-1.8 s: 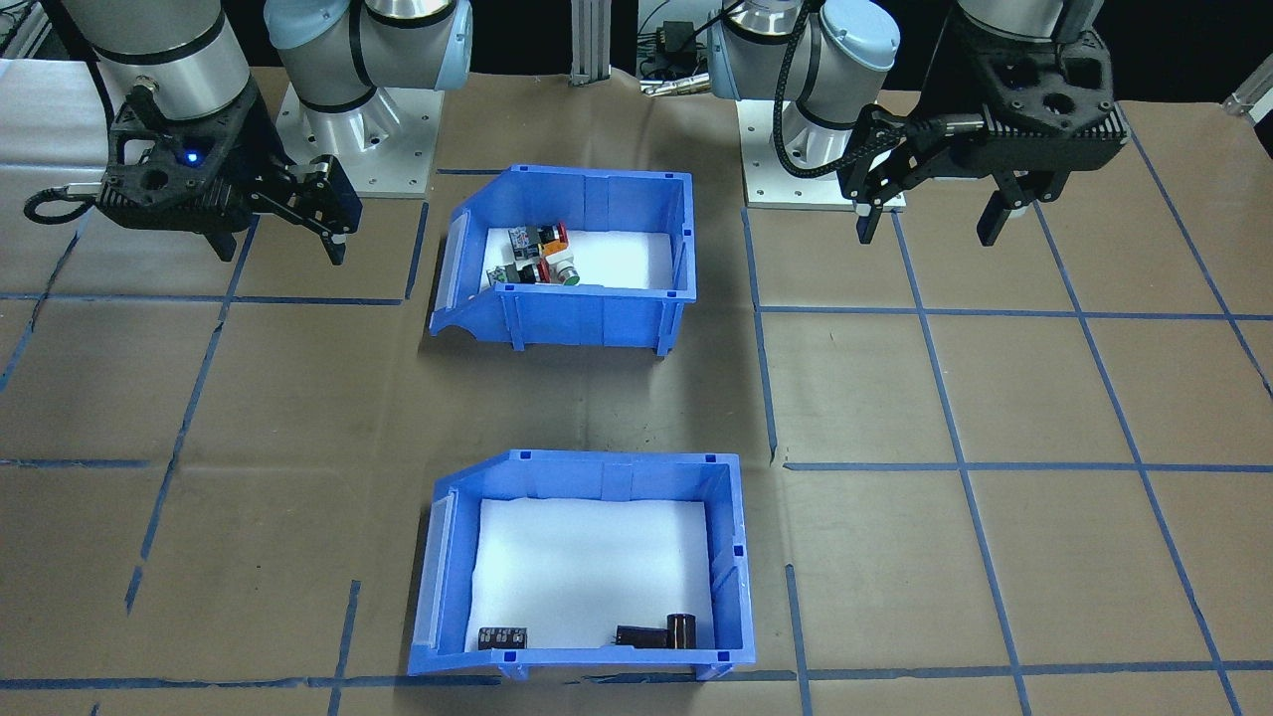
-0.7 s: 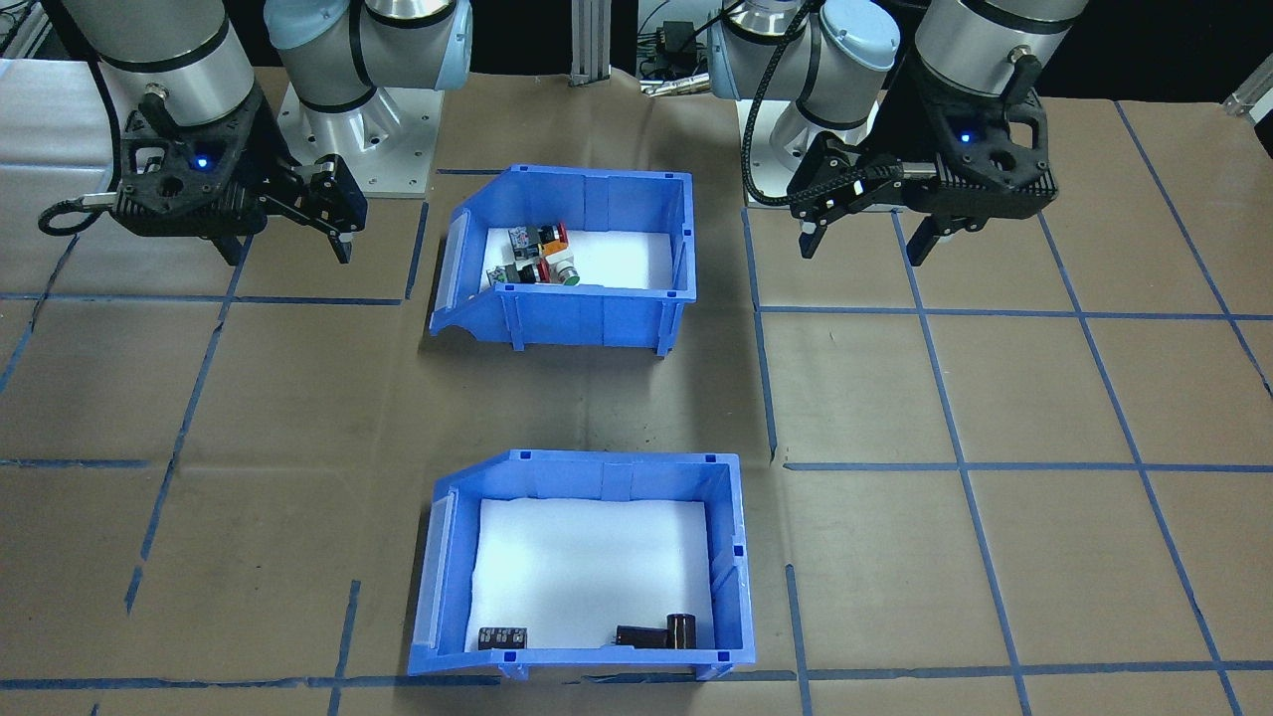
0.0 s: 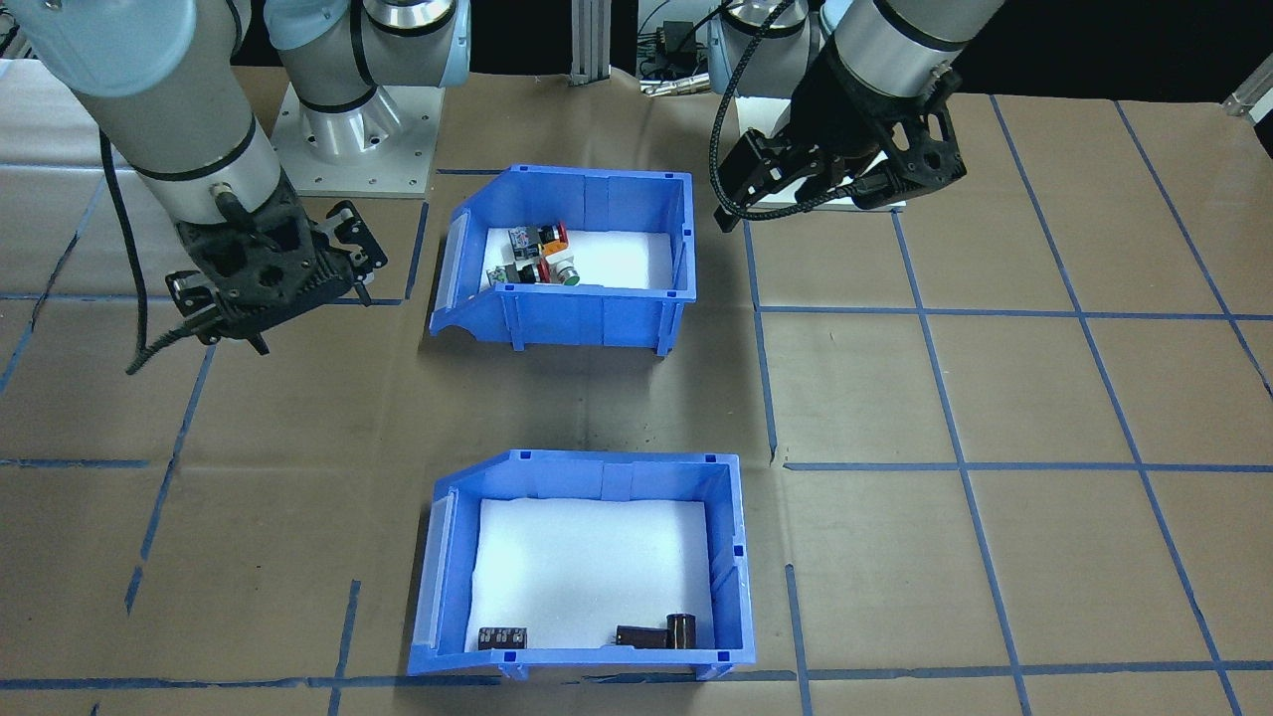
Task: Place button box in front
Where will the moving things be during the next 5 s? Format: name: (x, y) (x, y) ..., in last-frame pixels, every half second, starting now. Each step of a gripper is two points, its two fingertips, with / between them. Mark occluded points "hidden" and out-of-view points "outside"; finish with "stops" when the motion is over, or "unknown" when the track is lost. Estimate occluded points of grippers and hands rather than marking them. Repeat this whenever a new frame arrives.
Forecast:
blue bin of push buttons: (567, 259) (567, 259) (567, 259) (567, 259) (567, 259) (566, 263) (565, 267) (601, 303) (665, 365) (696, 423) (660, 472)
blue bin of black capacitors: (585, 563) (585, 563) (585, 563) (585, 563) (583, 564) (560, 579) (537, 594) (431, 588) (260, 565) (148, 533) (164, 484)
left gripper: (265, 352)/(368, 304) (395, 413)/(462, 373) (525, 474)/(557, 442) (628, 525)/(632, 495) (623, 531)/(627, 484) (601, 530)/(604, 497) (579, 529)/(581, 510) (455, 518)/(459, 505) (252, 499)/(259, 486) (120, 470)/(130, 458) (142, 421)/(150, 409)
right gripper: (724, 231)/(815, 235) (682, 202)/(745, 217) (640, 174)/(675, 199) (607, 154)/(617, 187) (606, 170)/(608, 195) (602, 177)/(603, 197) (597, 184)/(597, 198) (626, 221)/(625, 233) (681, 283)/(678, 294) (709, 341)/(705, 353) (679, 393)/(676, 406)

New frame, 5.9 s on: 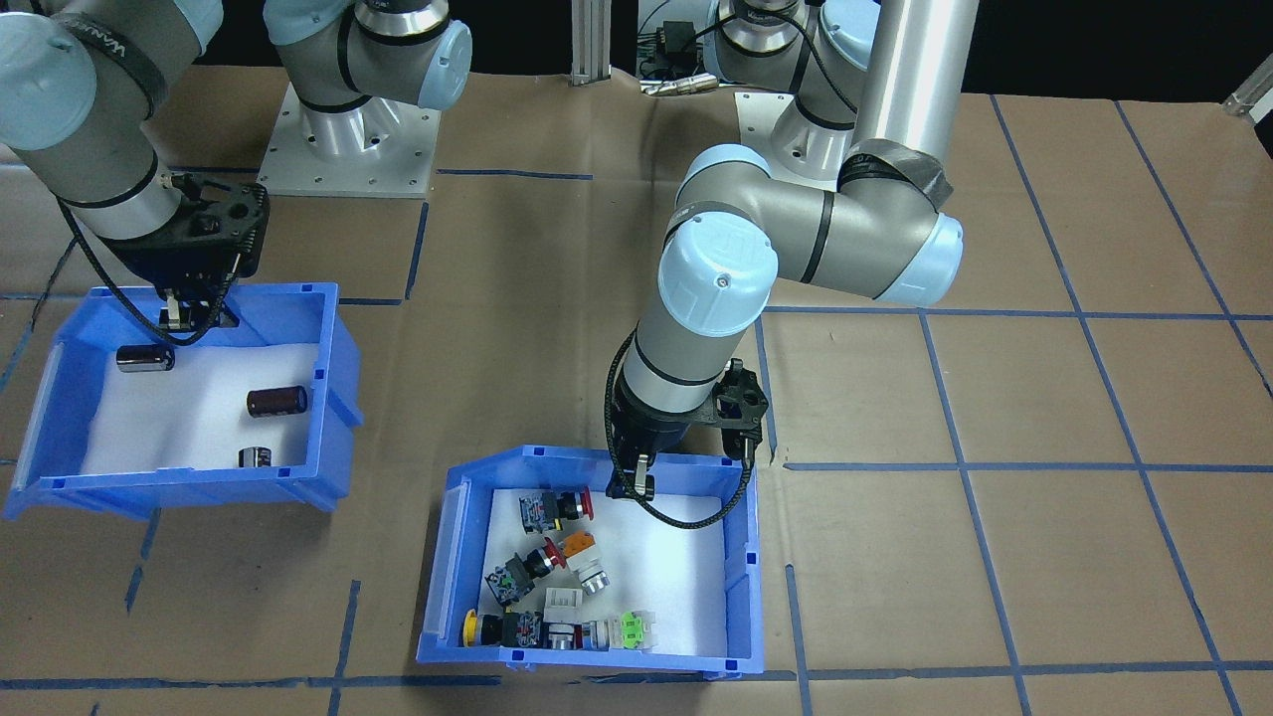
blue bin of black capacitors: (191, 398) (233, 362) (275, 327) (324, 298) (405, 295) (486, 292) (500, 295) (512, 297) (524, 300) stops
left gripper: (179, 334)/(185, 324) (233, 299)/(238, 289) (287, 263)/(292, 253) (347, 235)/(351, 225) (433, 234)/(434, 224) (518, 233)/(518, 223) (524, 236)/(524, 224) (526, 239)/(526, 225) (529, 242)/(529, 227) (427, 278)/(473, 247) (324, 310)/(414, 269)
right gripper: (627, 485)/(625, 499) (681, 440)/(721, 450) (736, 394)/(818, 401) (782, 353)/(898, 357) (796, 328)/(912, 330) (809, 303)/(926, 303) (818, 301)/(937, 301) (827, 300)/(947, 300) (836, 299)/(957, 299) (833, 303)/(955, 303) (831, 309)/(952, 309)

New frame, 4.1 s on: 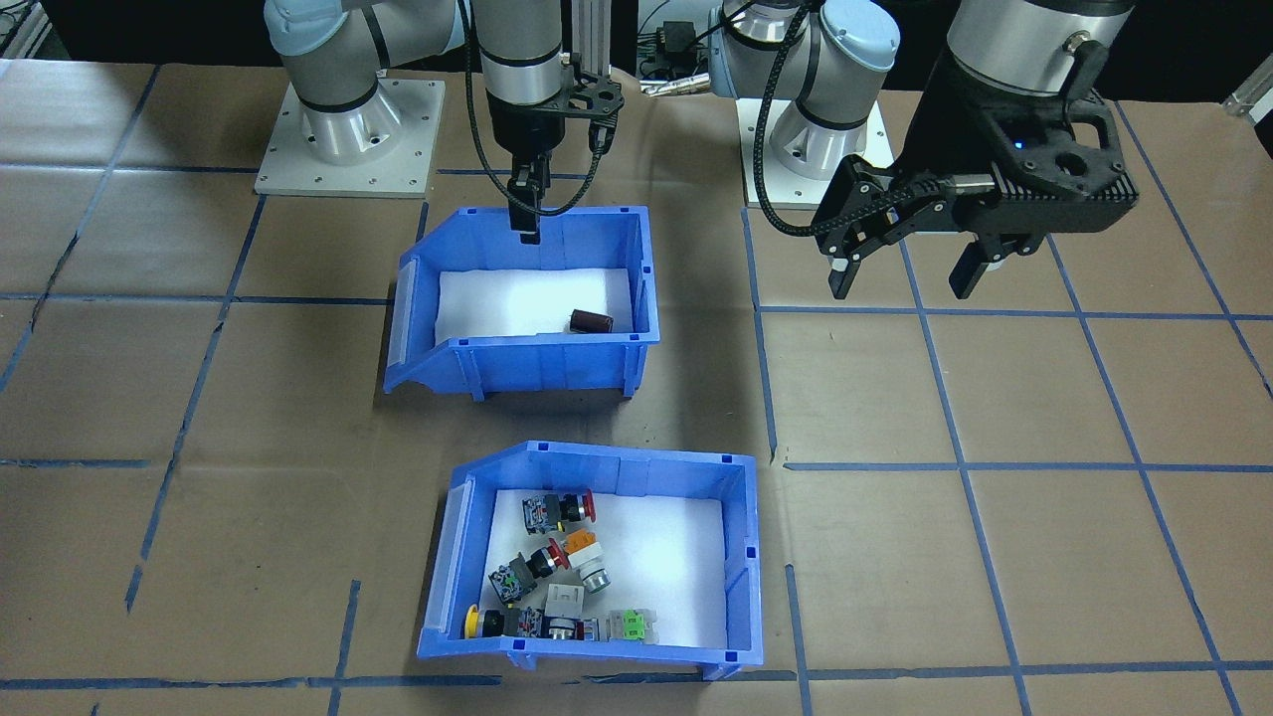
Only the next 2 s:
left gripper: (529, 243)/(529, 227) (413, 283)/(465, 249) (318, 310)/(410, 272) (268, 308)/(372, 295) (237, 306)/(348, 310)
right gripper: (837, 298)/(959, 298) (833, 303)/(954, 303) (831, 311)/(953, 311) (836, 324)/(959, 324) (839, 332)/(963, 332)

